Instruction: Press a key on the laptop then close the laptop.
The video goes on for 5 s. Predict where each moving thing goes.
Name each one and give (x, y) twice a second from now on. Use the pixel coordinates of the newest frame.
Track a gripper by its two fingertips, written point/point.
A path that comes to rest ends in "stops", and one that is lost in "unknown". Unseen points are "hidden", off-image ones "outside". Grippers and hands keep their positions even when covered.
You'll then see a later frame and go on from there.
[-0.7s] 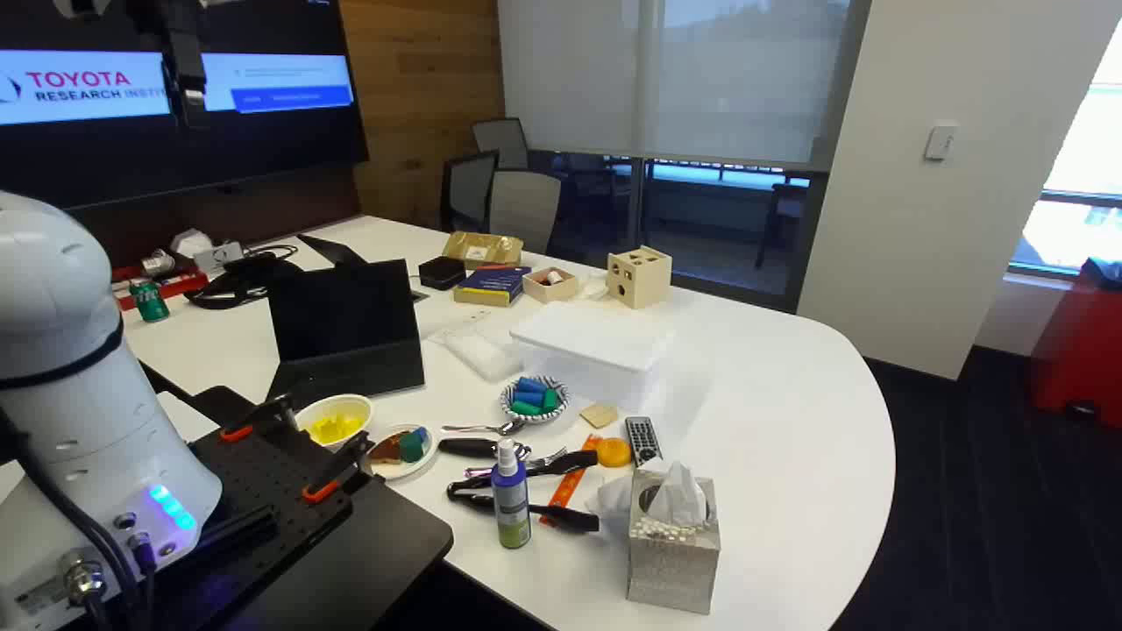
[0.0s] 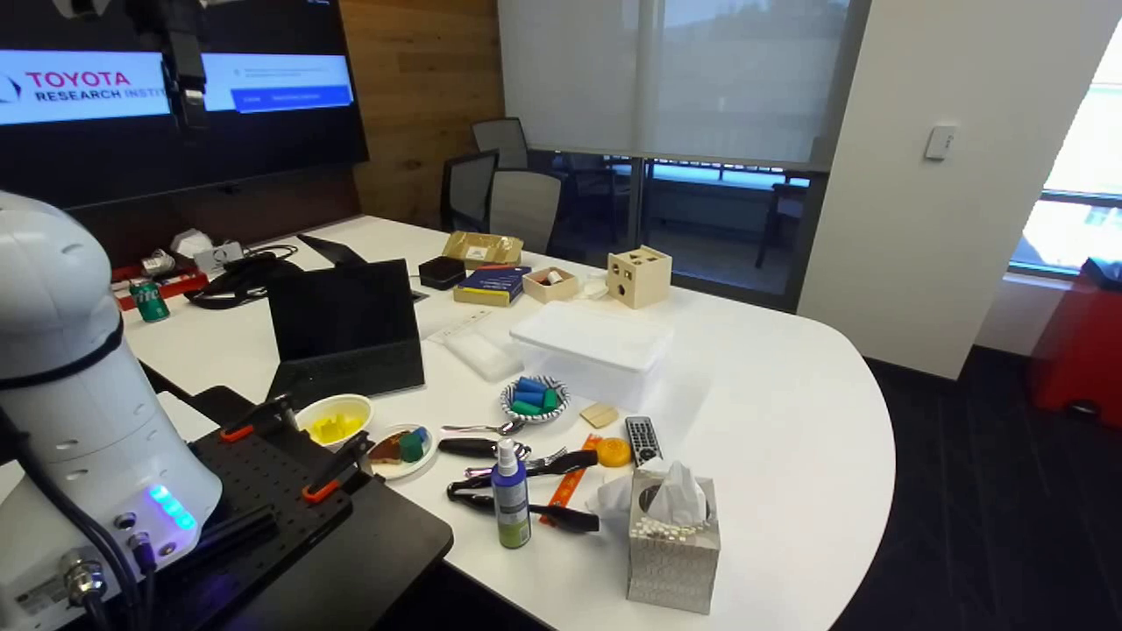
gripper: (203, 128)/(194, 142) (203, 128)/(194, 142) (270, 167)/(243, 174) (310, 249)/(272, 249) (347, 292)/(311, 292) (361, 329)/(336, 328) (359, 344)/(354, 343) (358, 358)/(358, 357) (359, 355)/(358, 355) (355, 316)/(355, 316) (351, 266)/(344, 266)

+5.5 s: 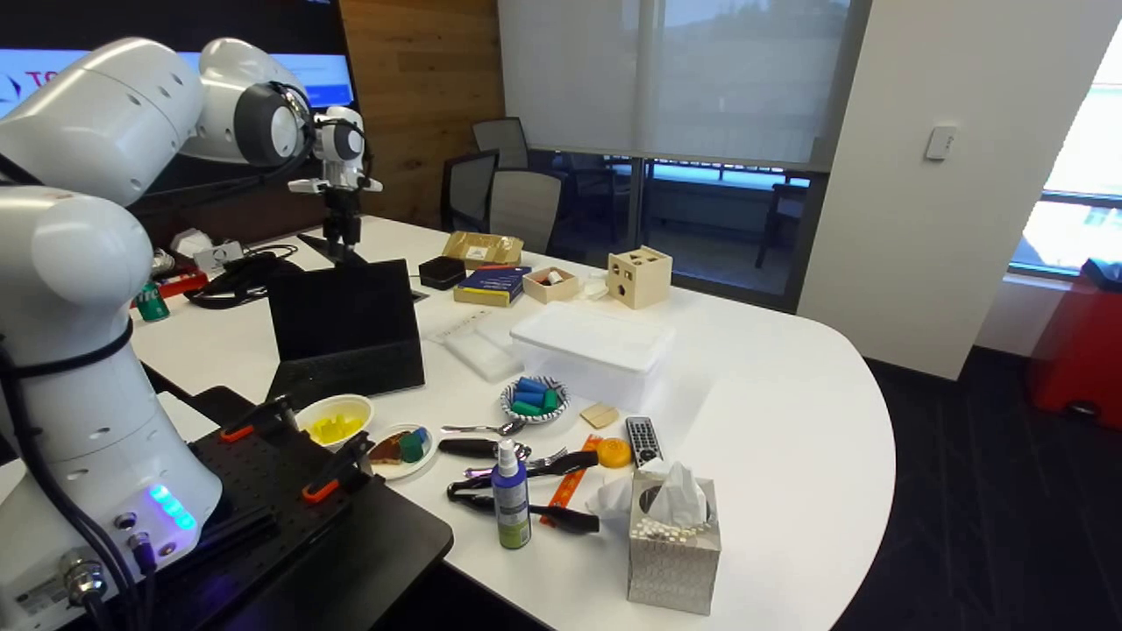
black laptop: (345, 331) (345, 331) (345, 331) (344, 331) (343, 332) (342, 335) (340, 344) (341, 359) (343, 367) stops
gripper: (348, 259)/(334, 255) (345, 265)/(329, 259) (340, 285)/(324, 279) (337, 287)/(324, 285) (330, 285)/(323, 286) (331, 292)/(328, 297) (329, 303)/(329, 312) (333, 324)/(331, 335) (342, 344)/(336, 354) (350, 357)/(342, 365) (351, 336)/(342, 339)

